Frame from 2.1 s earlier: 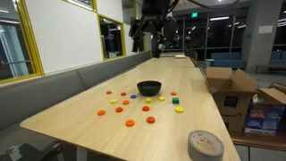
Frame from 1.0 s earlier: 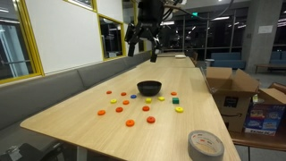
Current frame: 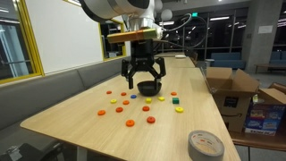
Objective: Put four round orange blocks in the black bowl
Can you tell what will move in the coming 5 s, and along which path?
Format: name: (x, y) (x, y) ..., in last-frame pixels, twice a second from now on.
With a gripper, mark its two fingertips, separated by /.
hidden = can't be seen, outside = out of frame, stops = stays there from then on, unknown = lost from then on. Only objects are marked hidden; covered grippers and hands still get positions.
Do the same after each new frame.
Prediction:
gripper: (156, 89)/(133, 89) (151, 101)/(130, 100) (142, 112)/(124, 108) (134, 115)/(119, 109) (133, 120)/(118, 113) (134, 125)/(119, 117) (136, 127)/(120, 119) (136, 128)/(120, 121) (136, 128)/(121, 121) (136, 128)/(121, 121) (132, 125)/(125, 122)

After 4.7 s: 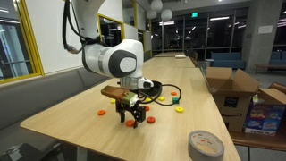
round orange block: (130, 123) (128, 122) (135, 113) (141, 101) (142, 85) (142, 82) (144, 83) hidden hidden hidden hidden
gripper: (135, 127)/(123, 122) (133, 125)/(125, 122) (139, 119)/(132, 117) (146, 102)/(138, 101) (146, 84)/(139, 85) (145, 82)/(139, 82) (147, 83)/(142, 84) (150, 85)/(142, 87) (153, 83)/(141, 86) (160, 82)/(147, 84) (165, 84)/(150, 87)

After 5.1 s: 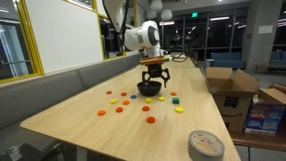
round red-orange block: (146, 109) (146, 109) (146, 109) (146, 109) (146, 109) (146, 109) (146, 106) (148, 101) (149, 93) (146, 83) (143, 83)
gripper: (165, 87)/(150, 89) (161, 99)/(146, 98) (155, 110)/(139, 107) (152, 110)/(136, 107) (152, 109)/(137, 107) (152, 110)/(138, 108) (150, 109)/(143, 108) (153, 106)/(146, 106) (153, 93)/(146, 93) (149, 82)/(143, 83) (146, 84)/(140, 85)

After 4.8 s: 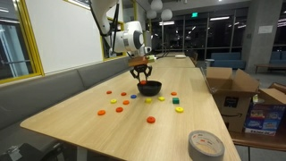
gripper: (147, 82)/(141, 83) (146, 85)/(140, 86) (148, 85)/(141, 86) (154, 83)/(142, 86) (165, 80)/(152, 84) (173, 86)/(157, 90) (174, 96)/(156, 97) (169, 105)/(150, 103) (163, 111)/(145, 108) (160, 116)/(142, 112) (159, 119)/(141, 114)

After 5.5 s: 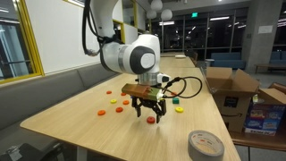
round red-orange block: (151, 120) (151, 120) (151, 120) (151, 120) (150, 119) (154, 118) (156, 101) (153, 87) (147, 82) (143, 84) hidden
gripper: (157, 122)/(140, 117) (156, 123)/(139, 118) (157, 123)/(140, 118) (158, 123)/(142, 118) (155, 120)/(147, 118) (159, 118)/(151, 117) (161, 101)/(153, 101) (157, 86)/(150, 86) (150, 81)/(144, 82) (147, 83)/(141, 84) (150, 84)/(141, 85)

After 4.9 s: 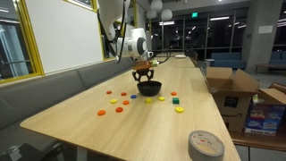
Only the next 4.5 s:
gripper: (149, 84)/(141, 85) (151, 83)/(139, 85) (149, 82)/(136, 84) (146, 84)/(132, 85) (138, 93)/(123, 92) (132, 98)/(118, 96) (130, 101)/(116, 99) (132, 104)/(118, 102) (135, 103)/(121, 102) (135, 103)/(121, 102)

